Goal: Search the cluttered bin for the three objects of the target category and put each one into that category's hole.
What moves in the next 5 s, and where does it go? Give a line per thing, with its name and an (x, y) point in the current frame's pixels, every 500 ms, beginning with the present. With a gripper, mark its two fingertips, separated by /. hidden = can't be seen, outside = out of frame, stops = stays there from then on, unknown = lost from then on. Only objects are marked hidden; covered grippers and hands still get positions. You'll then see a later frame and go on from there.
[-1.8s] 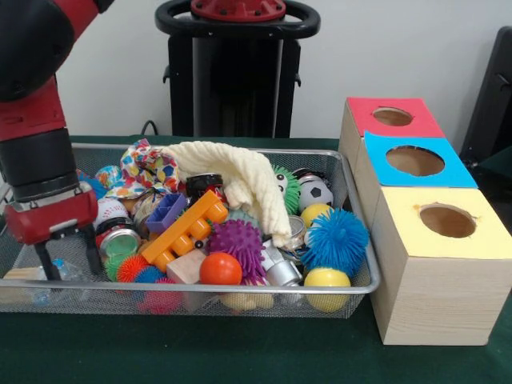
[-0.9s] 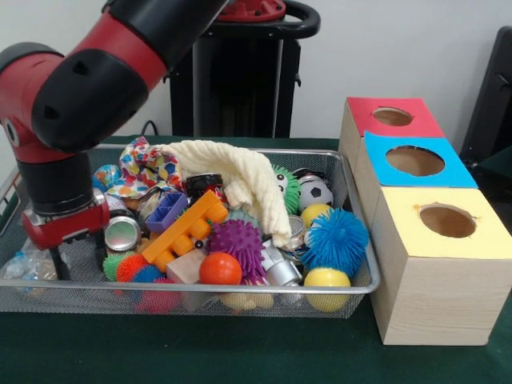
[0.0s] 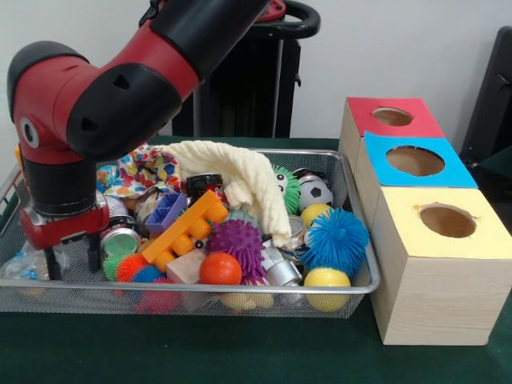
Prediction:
crushed clear plastic bottle: (34, 265) (29, 256) (40, 244) (41, 243) (45, 243) (45, 250) stops
gripper: (83, 272)/(54, 283) (50, 278)/(19, 286) (10, 257)/outside (12, 247)/outside (22, 247)/outside (22, 256)/outside (22, 258)/outside (22, 258)/outside (34, 245)/(1, 248) (44, 245)/(11, 248) (37, 242)/(3, 245)

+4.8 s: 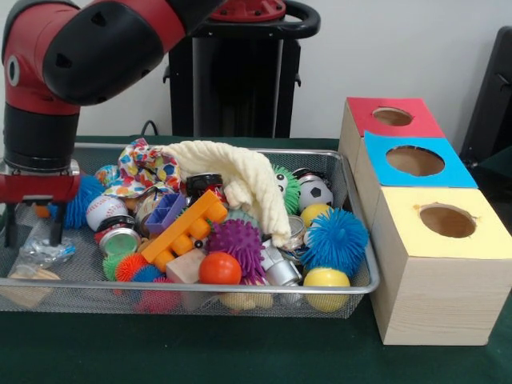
crushed clear plastic bottle: (44, 252) (44, 252) (44, 252) (44, 252) (47, 248) (48, 247) (48, 237) stops
gripper: (41, 243)/(7, 246) (32, 245)/outside (33, 247)/outside (40, 252)/(4, 252) (57, 263)/(23, 264) (68, 266)/(35, 266) (64, 261)/(34, 257) (45, 256)/(18, 245) (29, 251)/(2, 239) stops

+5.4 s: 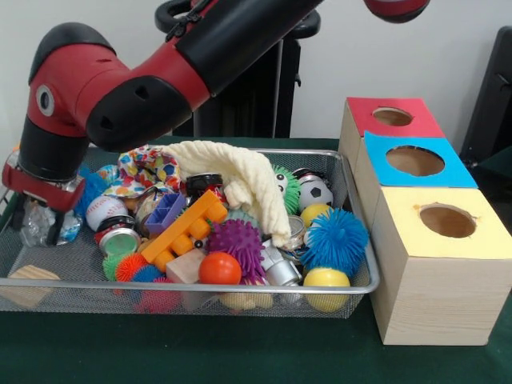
crushed clear plastic bottle: (50, 226) (60, 212) (60, 211) (61, 209) (63, 205) (68, 204) (66, 200) (59, 234) (58, 243) stops
blue spiky ball: (82, 192) (84, 188) (84, 187) (84, 185) (86, 182) (87, 185) (86, 189) (82, 197) stops
gripper: (38, 237)/(10, 226) (47, 226)/(19, 217) (47, 226)/(19, 216) (50, 221)/(23, 212) (52, 220)/(24, 211) (57, 217)/(30, 208) (60, 208)/(32, 200) (51, 196)/(22, 187) (51, 196)/(22, 187) (68, 214)/(40, 208) (77, 230)/(49, 227)

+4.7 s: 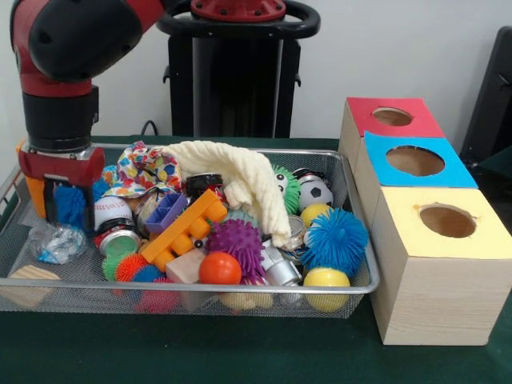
crushed clear plastic bottle: (58, 243) (58, 243) (52, 239) (50, 242) (46, 251) (46, 251) (46, 251) (48, 248) (48, 242) (45, 226) (44, 226)
long orange toy brick: (38, 179) (38, 178) (38, 178) (38, 178) (38, 178) (38, 178) (38, 178) (38, 176) (37, 173) (28, 162) (37, 160)
gripper: (74, 223)/(46, 218) (77, 231)/(48, 228) (64, 232)/(35, 227) (63, 234)/(34, 228) (53, 244)/(25, 239) (54, 252)/(25, 249) (62, 256)/(32, 254) (80, 257)/(50, 256) (75, 255)/(44, 255) (64, 232)/(34, 232) (63, 211)/(34, 210)

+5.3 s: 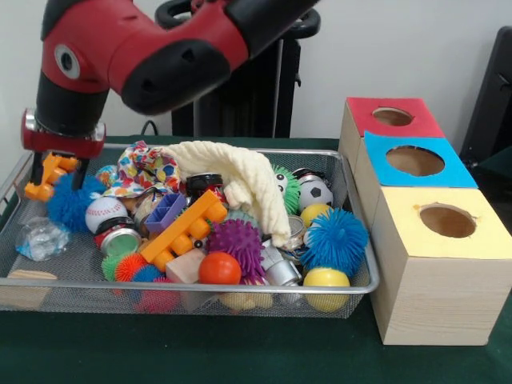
gripper: (62, 183)/(30, 179) (40, 165)/(37, 164) (34, 159)/(34, 159) (42, 158)/(13, 153) (43, 165)/(7, 159) (54, 194)/(20, 189) (56, 205)/(24, 200) (44, 213)/(12, 206) (55, 230)/(24, 223) (74, 251)/(45, 245) (68, 251)/(39, 245)

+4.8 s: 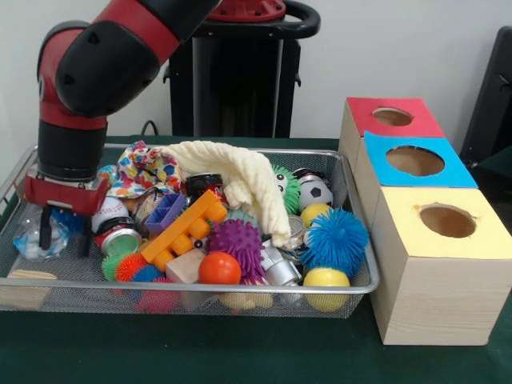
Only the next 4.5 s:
crushed clear plastic bottle: (42, 239) (45, 232) (46, 228) stops
gripper: (69, 252)/(39, 247) (69, 243)/(40, 238) (63, 231)/(34, 227) (64, 226)/(36, 223) (64, 229)/(35, 223) (63, 231)/(40, 225) (60, 233)/(45, 229) stops

